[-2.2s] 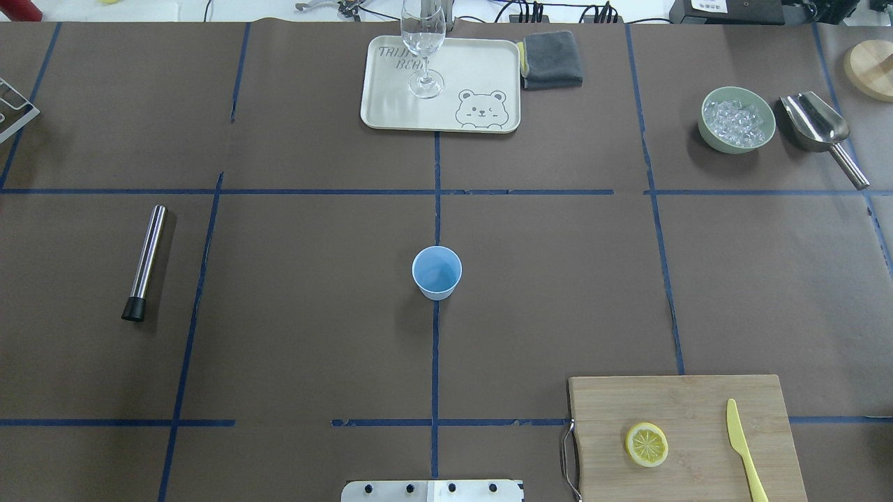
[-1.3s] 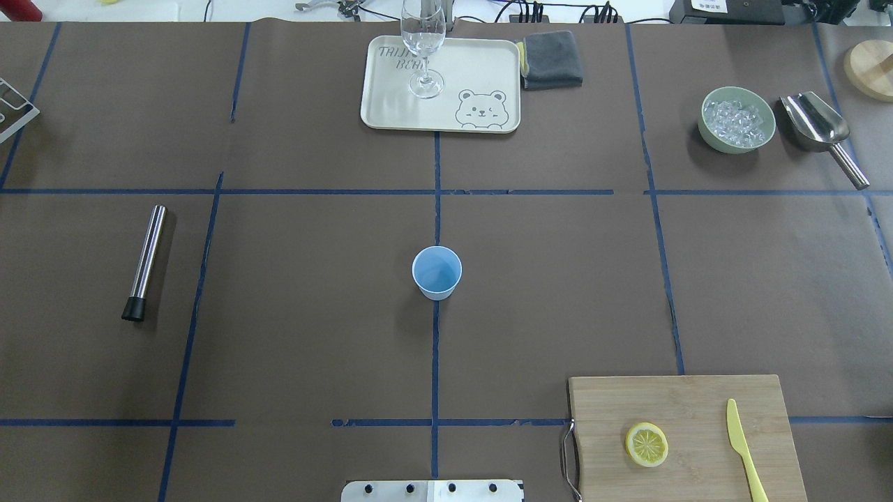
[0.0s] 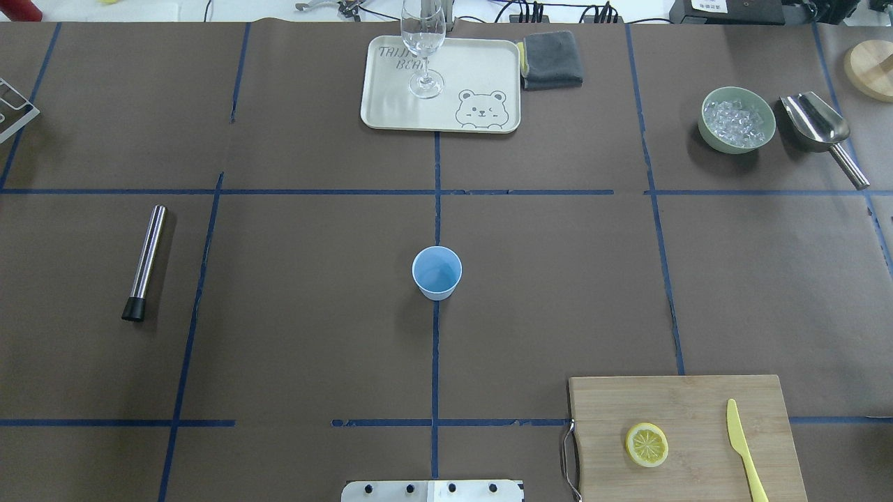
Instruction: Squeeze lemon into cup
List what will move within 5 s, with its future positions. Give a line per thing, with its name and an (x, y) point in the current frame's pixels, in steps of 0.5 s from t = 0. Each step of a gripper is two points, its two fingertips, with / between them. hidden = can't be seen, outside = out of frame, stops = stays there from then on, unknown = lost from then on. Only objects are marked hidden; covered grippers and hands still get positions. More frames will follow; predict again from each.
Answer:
lemon slice: (647, 443) (647, 443) (647, 443) (647, 443) (647, 443) (647, 443) (647, 443) (646, 443) (645, 442) (640, 433) (597, 401)
robot's right gripper: outside (753, 277)/(806, 268) (662, 356)/(720, 350) (613, 419)/(670, 413) (610, 438)/(666, 431) (613, 439)/(669, 432) (615, 441)/(671, 434) (619, 442)/(666, 435) (622, 440)/(659, 436) (622, 431)/(649, 428) (585, 405)/(612, 404)

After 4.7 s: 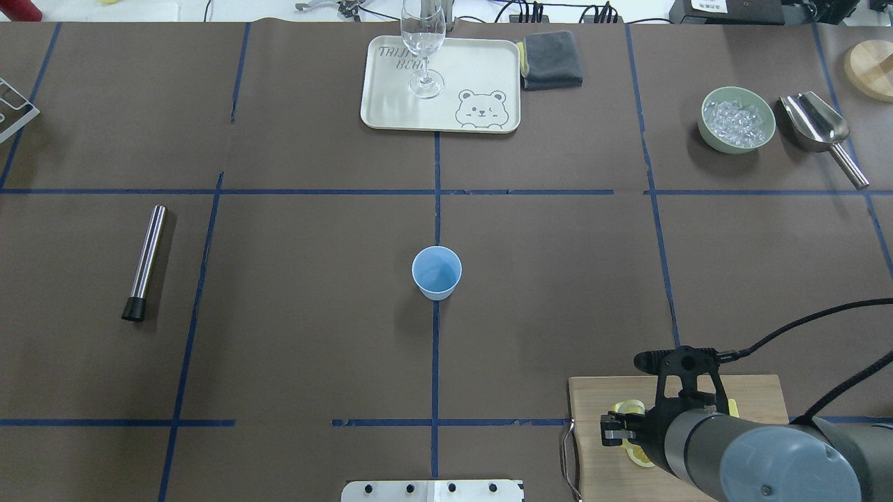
lemon slice: (629, 423) (565, 377) (488, 310) (440, 270) (437, 271) stops
robot's left gripper: outside outside outside outside outside outside outside outside outside outside outside/(9, 156)
robot's right gripper: (611, 420)/(638, 418) (552, 373)/(575, 374) (470, 283)/(491, 285) (426, 251)/(443, 253) (426, 258)/(446, 260) (406, 260)/(462, 264) (447, 234)/(506, 232) (598, 163)/(656, 150) (829, 176)/(888, 161) outside outside

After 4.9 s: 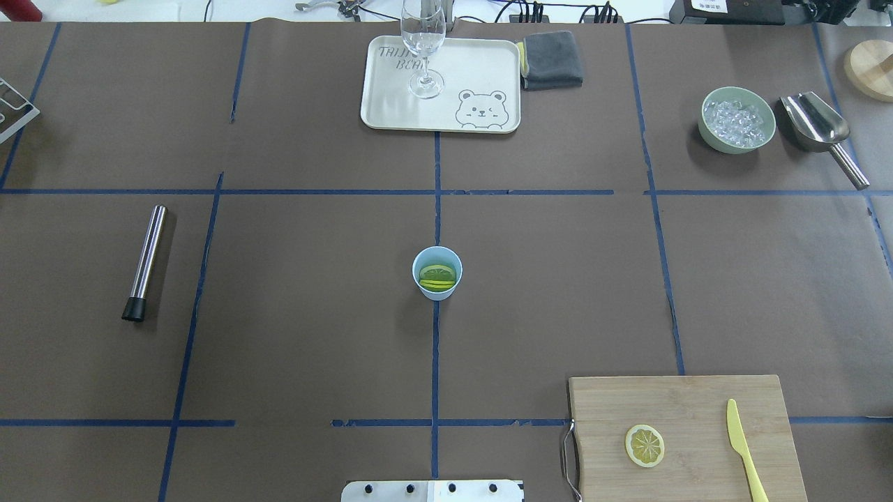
steel muddler with black tip: (145, 264) (145, 264) (145, 264) (145, 264) (145, 264) (145, 264) (145, 264) (147, 260) (150, 256) (196, 201) (271, 126)
robot's left gripper: outside (21, 180)/(69, 186) (79, 221)/(121, 220) (115, 231)/(154, 231) (130, 224)/(167, 227) (140, 221)/(172, 223) (142, 223)/(172, 225) (145, 225)/(171, 227) (156, 221)/(170, 222) (197, 164)/(211, 167) (277, 74)/(291, 77)

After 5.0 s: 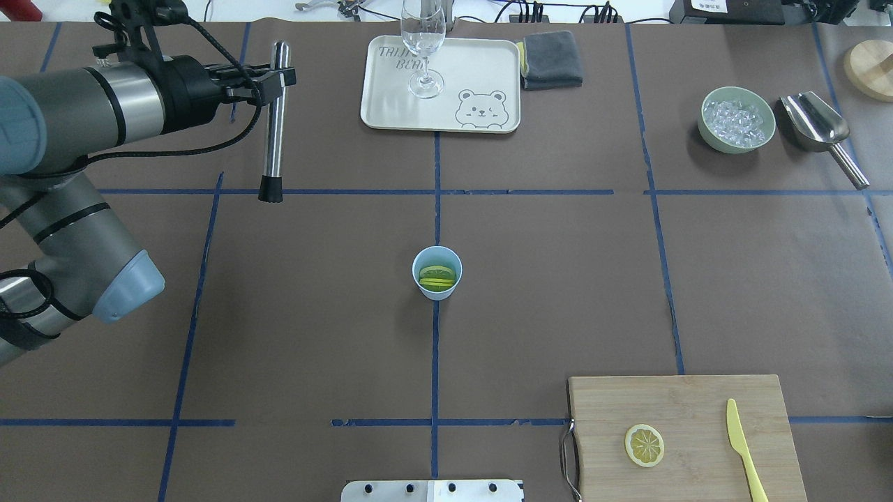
steel muddler with black tip: (275, 123) (326, 119) (398, 172) (446, 200) (459, 222) (454, 237) (453, 237) (448, 193) (417, 162) (337, 165) (235, 185)
robot's left gripper: (280, 71)/(293, 75) (336, 56)/(348, 65) (411, 131)/(421, 147) (473, 161)/(484, 176) (472, 175)/(483, 189) (469, 204)/(480, 218) (469, 198)/(481, 211) (467, 148)/(480, 162) (443, 109)/(456, 122) (372, 122)/(385, 134) (254, 141)/(268, 151)

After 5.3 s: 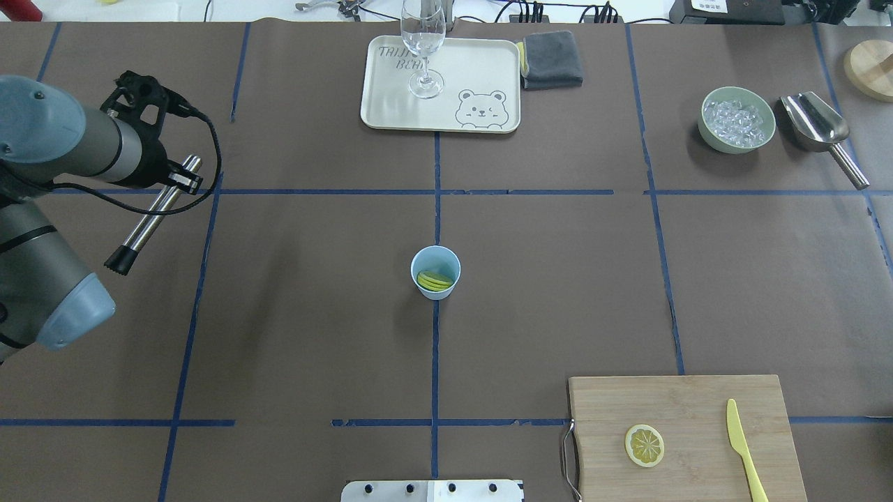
steel muddler with black tip: (155, 216) (157, 235) (160, 254) (162, 271) stops
robot's left gripper: (180, 173)/(195, 180) (142, 204)/(159, 205) (154, 224)/(171, 225) (165, 231)/(181, 233) (146, 221)/(193, 232) outside/(49, 190) outside outside outside outside outside

